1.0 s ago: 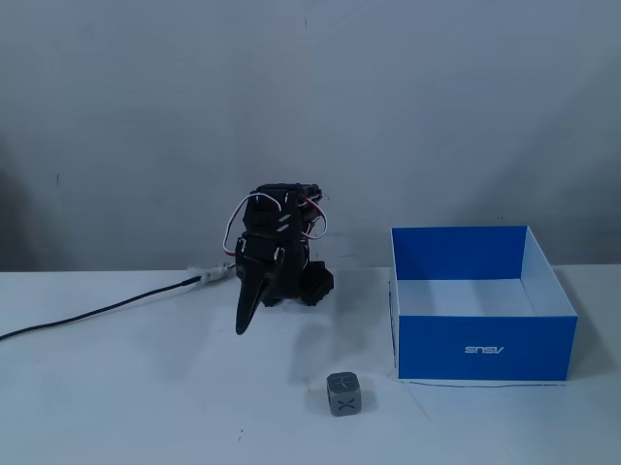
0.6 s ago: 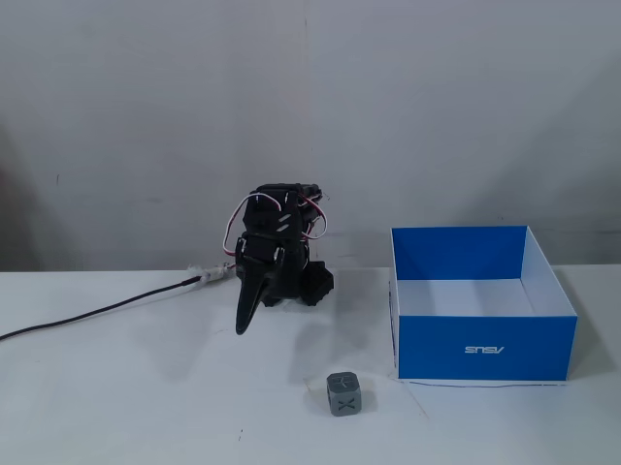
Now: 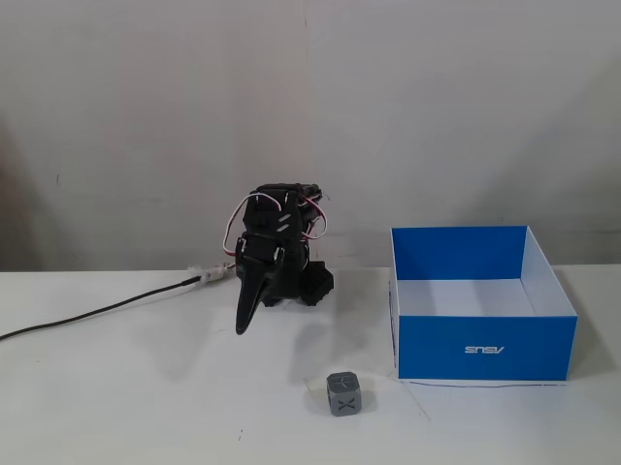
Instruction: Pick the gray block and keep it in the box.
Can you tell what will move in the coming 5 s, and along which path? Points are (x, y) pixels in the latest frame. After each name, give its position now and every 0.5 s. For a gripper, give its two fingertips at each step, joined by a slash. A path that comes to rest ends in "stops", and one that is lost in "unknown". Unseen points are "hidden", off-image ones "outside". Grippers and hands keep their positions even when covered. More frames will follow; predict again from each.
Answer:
gray block: (343, 393) (343, 393) (343, 393) (343, 393) (343, 393) (343, 393) (343, 391) (348, 374) (389, 323) (430, 273) (455, 243)
gripper: (247, 316)/(247, 316) (247, 316)/(247, 316) (248, 316)/(248, 316) (265, 317)/(265, 317) (279, 301)/(279, 301) (356, 332)/(356, 332) (348, 382)/(363, 394) (348, 397)/(354, 403) (358, 326)/(365, 326) (473, 236)/(488, 230) (478, 239)/(506, 228)

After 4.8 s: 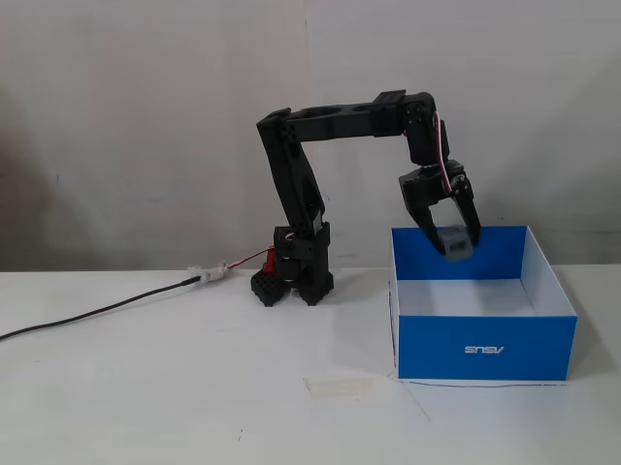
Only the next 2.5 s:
gripper: (478, 238)/(499, 230) (463, 239)/(463, 239) (303, 233)/(303, 233) (273, 305)/(273, 305) (284, 314)/(284, 311) (268, 323)/(268, 323)

